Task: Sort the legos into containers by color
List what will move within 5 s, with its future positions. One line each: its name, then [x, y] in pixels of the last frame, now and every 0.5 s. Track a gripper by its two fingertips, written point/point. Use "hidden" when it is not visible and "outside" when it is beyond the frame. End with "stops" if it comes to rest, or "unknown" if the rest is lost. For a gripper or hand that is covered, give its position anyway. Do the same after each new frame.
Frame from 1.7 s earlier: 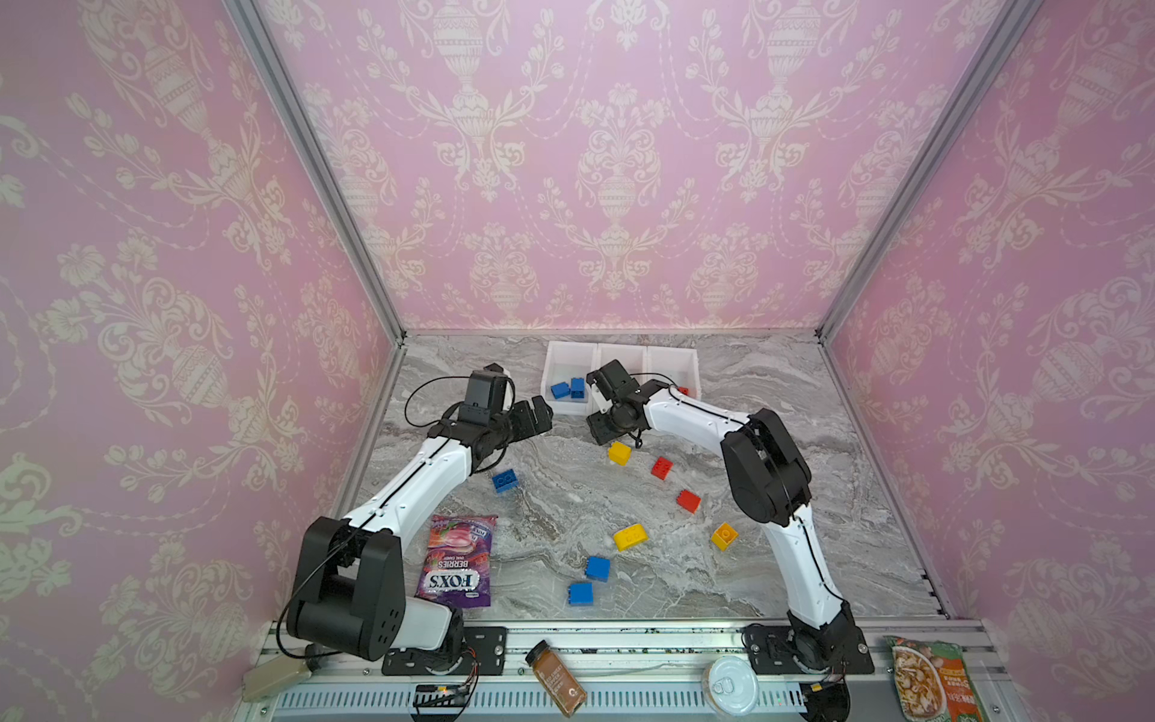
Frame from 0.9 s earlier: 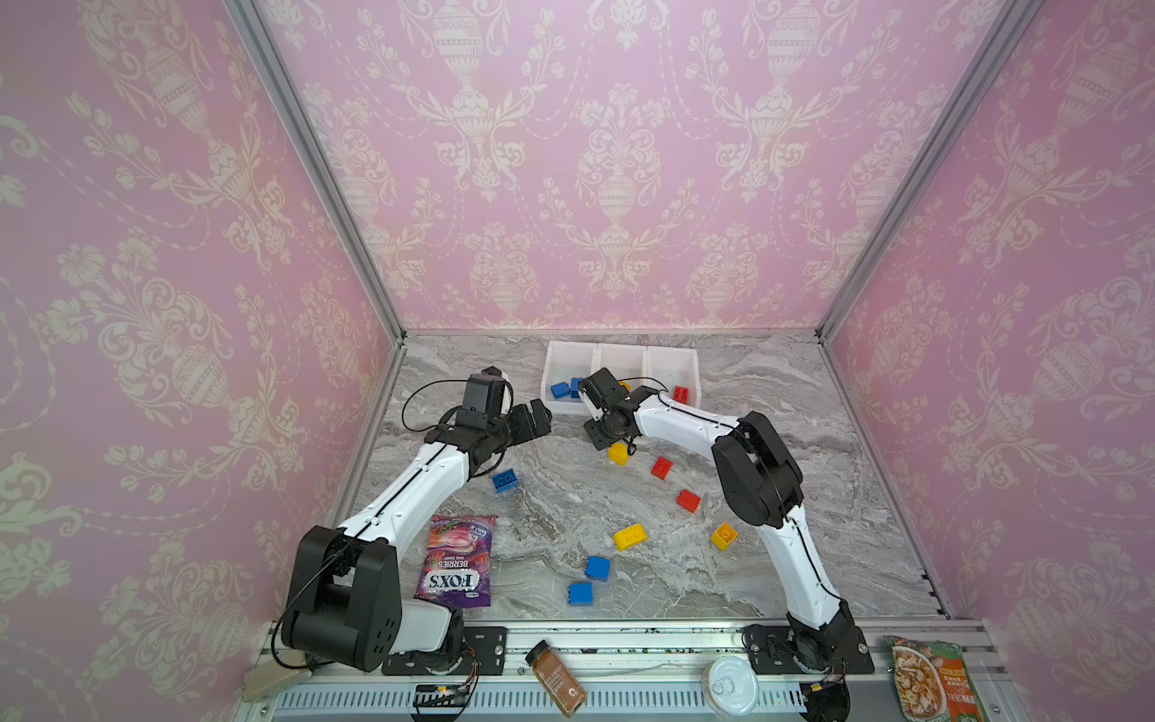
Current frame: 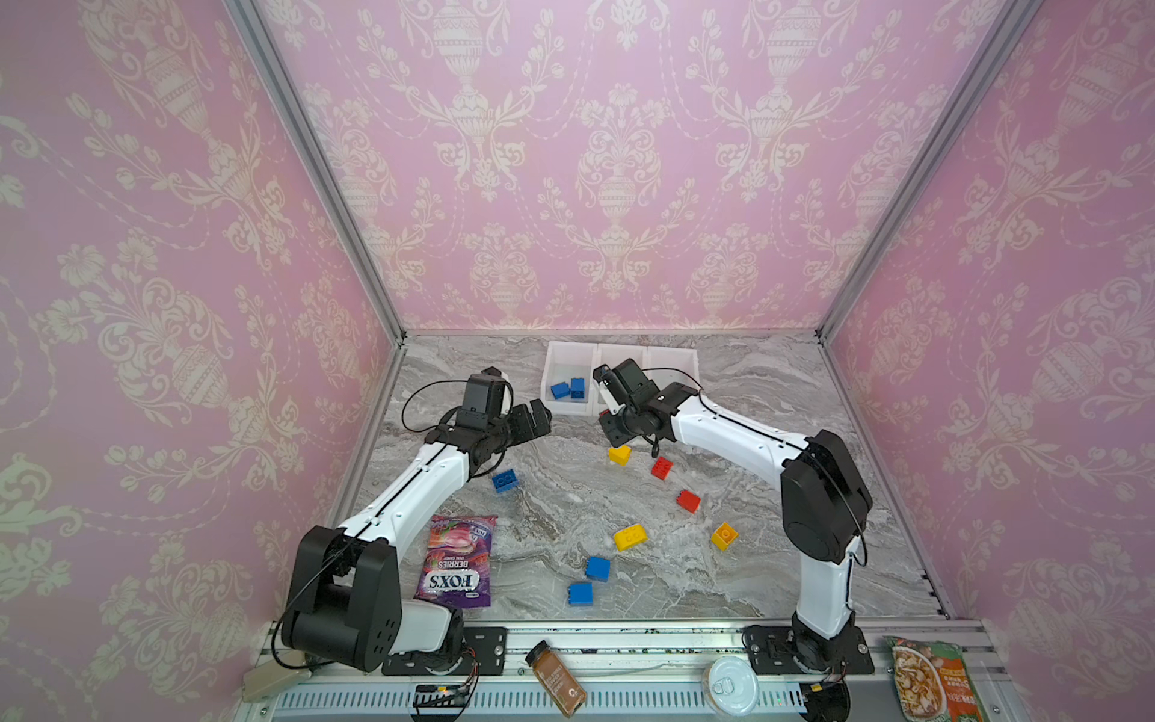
robot's right gripper: [608, 427]/[620, 420] [649, 402]/[663, 397] [663, 389]/[676, 386] [655, 394]/[679, 389] [648, 389]/[684, 382] [618, 435]/[653, 415] [608, 460]/[635, 436] [607, 458]/[627, 440] stops

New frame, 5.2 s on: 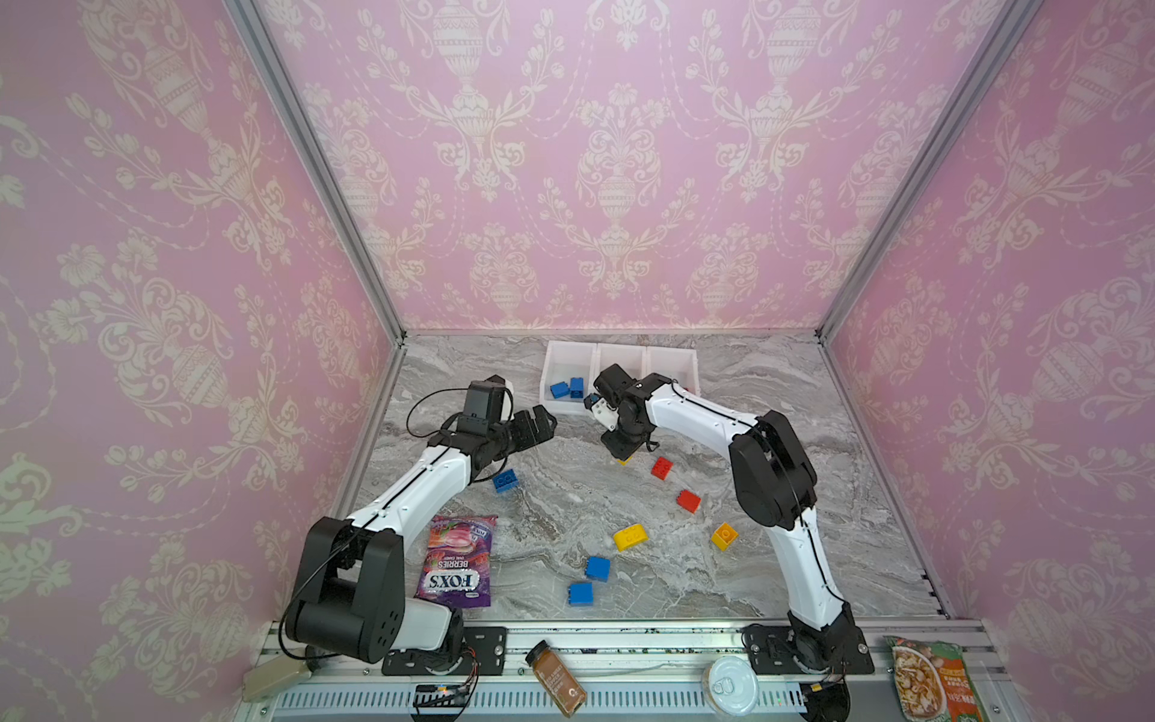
small yellow lego brick: [621, 455] [619, 446] hidden hidden [628, 399] [628, 399] hidden [628, 399] stops
robot's left gripper: [519, 438]/[555, 422] [519, 438]/[555, 422] [519, 438]/[555, 422] [519, 440]/[555, 424] [519, 440]/[555, 424] [518, 442]/[554, 427] [498, 453]/[539, 436] [481, 486]/[523, 473] [483, 484]/[522, 472] stops
robot's right gripper: [615, 455]/[625, 445] [612, 442]/[622, 432] [602, 387]/[614, 378] [616, 384]/[628, 376] [614, 381]/[634, 370] [613, 384]/[640, 369] [608, 394]/[644, 373] [618, 431]/[655, 415] [628, 467]/[662, 459] stops

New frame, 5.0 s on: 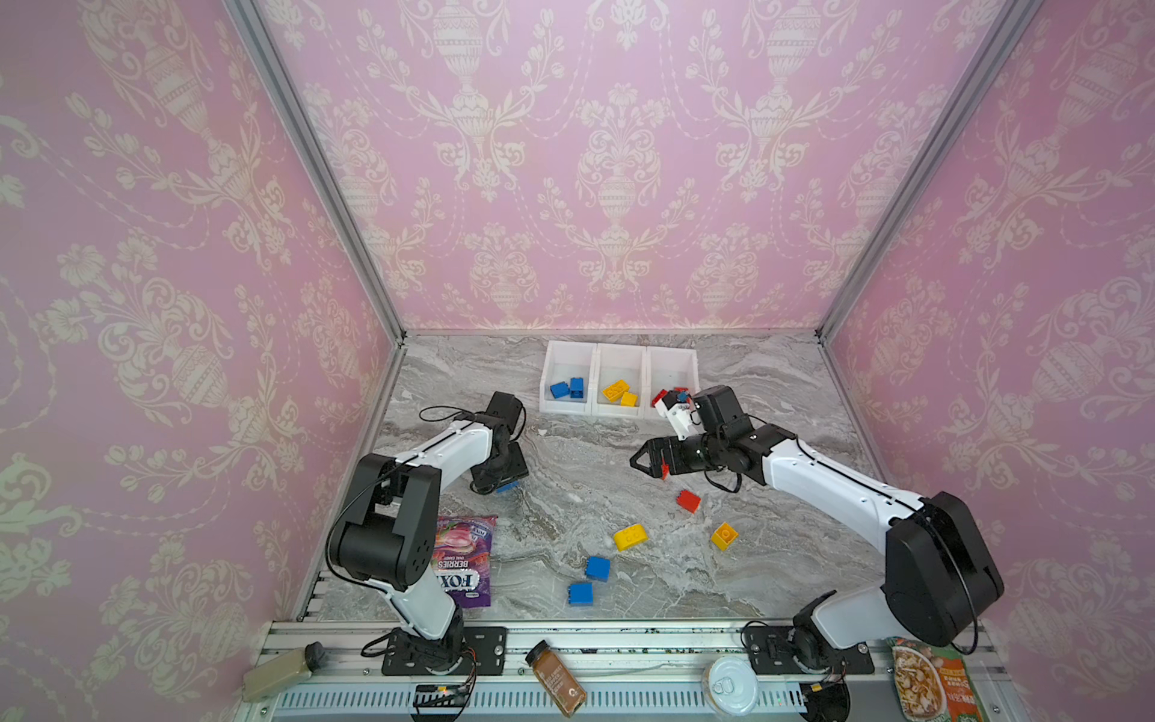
blue lego brick: [507, 482] hidden hidden hidden hidden hidden hidden hidden [567, 372] stops
robot's left gripper: [492, 486]/[517, 476] [494, 484]/[515, 476] [519, 427]/[541, 421] [552, 379]/[573, 375] [555, 372]/[583, 369] [547, 377]/[581, 373] [539, 376]/[579, 371] [534, 391]/[576, 384] [533, 393]/[575, 387] [527, 404]/[570, 397] [517, 412]/[560, 404]
robot's right gripper: [631, 462]/[663, 458] [633, 462]/[665, 459] [640, 466]/[672, 464] [645, 460]/[678, 458] [655, 462]/[689, 461] [670, 472]/[710, 474] [688, 491]/[734, 492] [700, 514]/[750, 521] [701, 511]/[739, 539] [708, 523]/[736, 547] [714, 528]/[729, 541]

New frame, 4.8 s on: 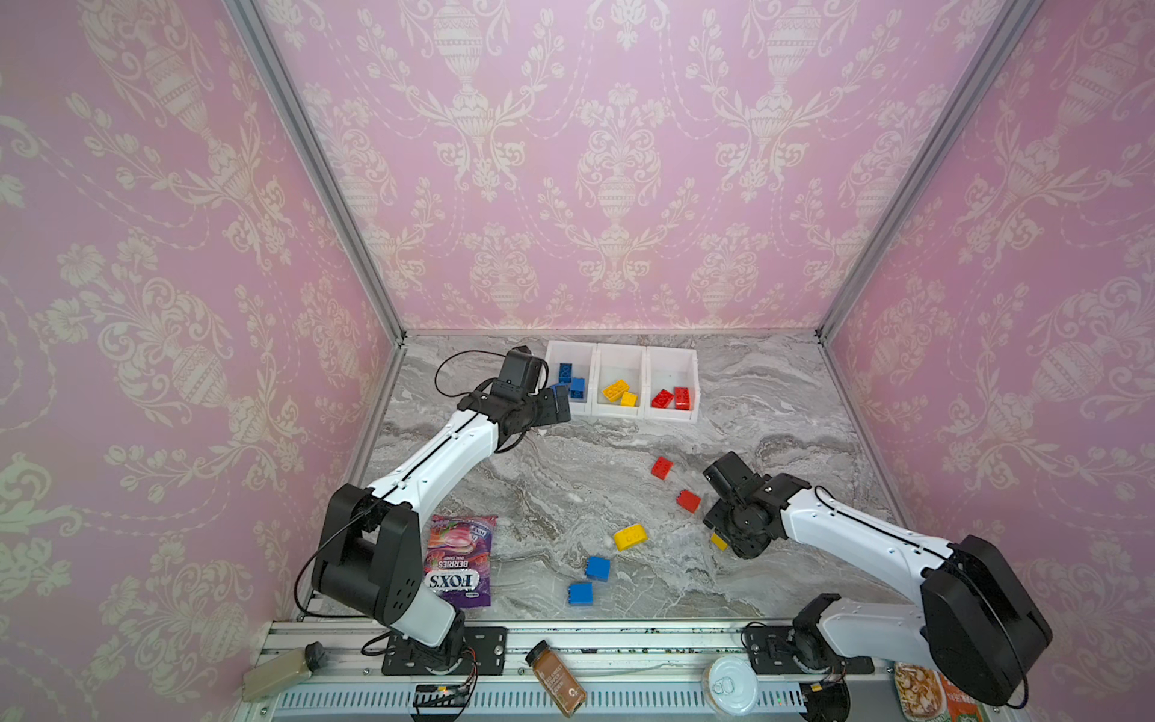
yellow lego brick with print: [722, 538] [714, 522] [688, 471] [640, 402] [627, 391] [619, 381] stops
robot's left gripper: [522, 410]/[565, 403] [509, 421]/[553, 413] [503, 444]/[546, 434] [504, 453]/[546, 442] [504, 454]/[546, 442] [505, 454]/[547, 442] [507, 455]/[549, 444] [511, 454]/[552, 443] stops
robot's right gripper: [713, 525]/[733, 543] [713, 523]/[726, 534] [683, 463]/[696, 471] [631, 392]/[644, 396] [618, 373]/[629, 377] [611, 368]/[634, 375] [616, 367]/[643, 374] [636, 404]/[670, 404] [660, 475]/[696, 469] [670, 506]/[704, 486] [677, 506]/[698, 490]

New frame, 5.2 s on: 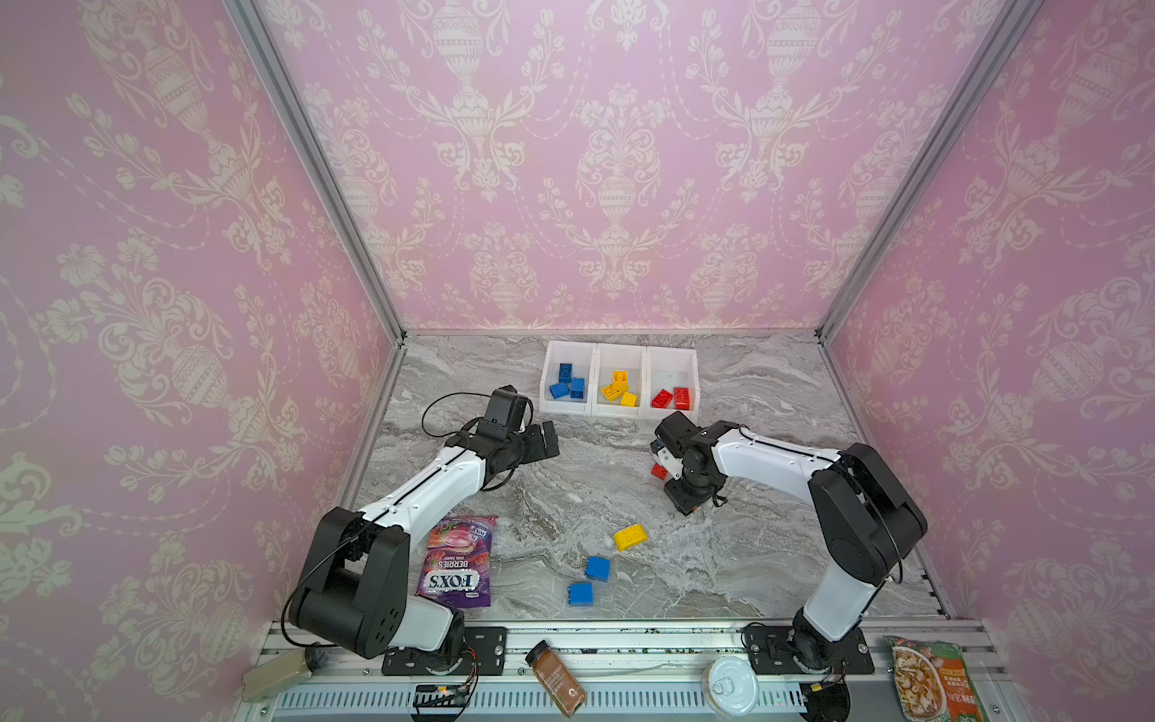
red lego brick: [688, 500] hidden hidden hidden hidden [660, 381] stops
robot's left gripper: [515, 450]/[556, 439] [515, 450]/[556, 439] [515, 450]/[556, 439] [515, 450]/[556, 440] [515, 448]/[556, 438] [519, 449]/[560, 440] [532, 467]/[576, 464] [558, 512]/[601, 525] [568, 546]/[614, 565] [578, 559]/[616, 573] [585, 566]/[608, 574]
robot's right gripper: [679, 508]/[697, 494] [683, 505]/[693, 497] [677, 481]/[688, 474] [671, 405]/[683, 401] [663, 381]/[675, 377] [659, 374]/[681, 367] [657, 385]/[688, 376] [655, 422]/[696, 413] [656, 441]/[696, 434] [667, 453]/[705, 448] [671, 448]/[709, 444]

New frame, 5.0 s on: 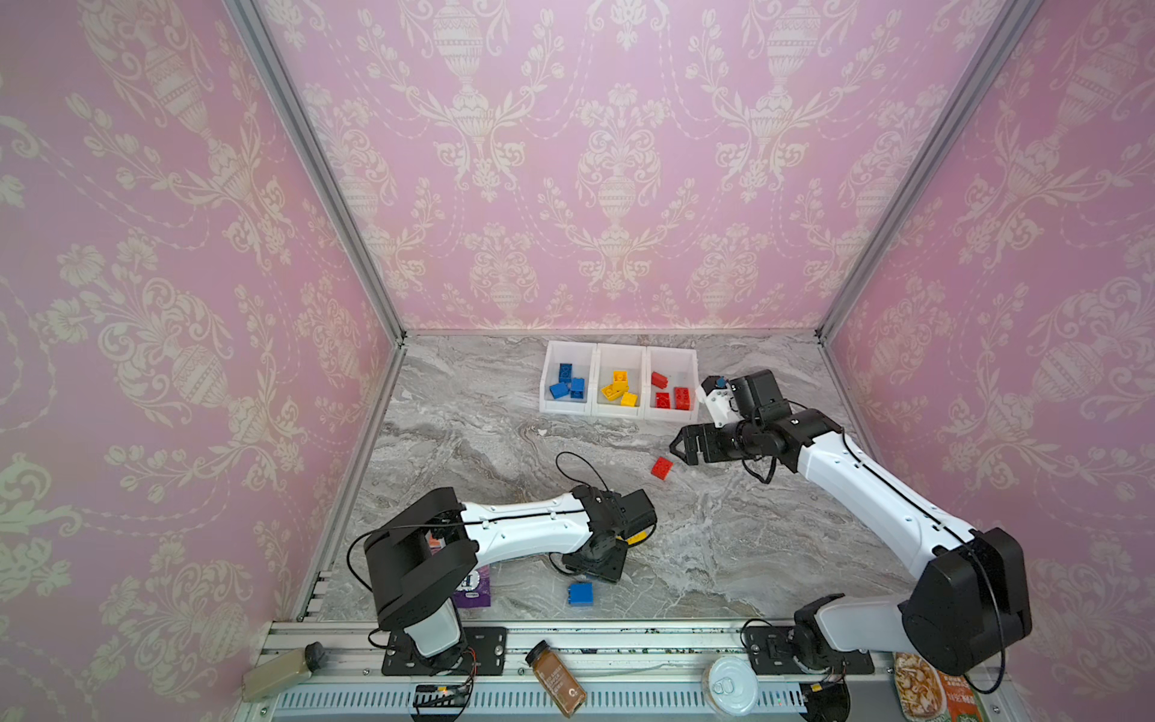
red lego brick: [661, 467] [661, 467] [661, 467] [661, 467] [661, 467] [661, 467] [661, 467] [661, 467] [661, 469] [663, 462] [668, 417]
robot's left gripper: [585, 566]/[608, 574] [578, 553]/[600, 558] [564, 453]/[585, 456] [560, 376]/[579, 378] [553, 367]/[570, 369] [548, 364]/[575, 367] [536, 383]/[572, 382] [534, 399]/[573, 395] [531, 414]/[571, 409] [529, 428]/[569, 422] [525, 451]/[565, 445]
robot's right gripper: [671, 448]/[709, 444] [671, 460]/[709, 457] [666, 463]/[702, 463] [661, 465]/[696, 466] [659, 467]/[696, 466] [649, 464]/[691, 464] [647, 458]/[685, 468] [654, 463]/[683, 471] [654, 465]/[674, 471] [660, 464]/[673, 468] [665, 412]/[679, 415]

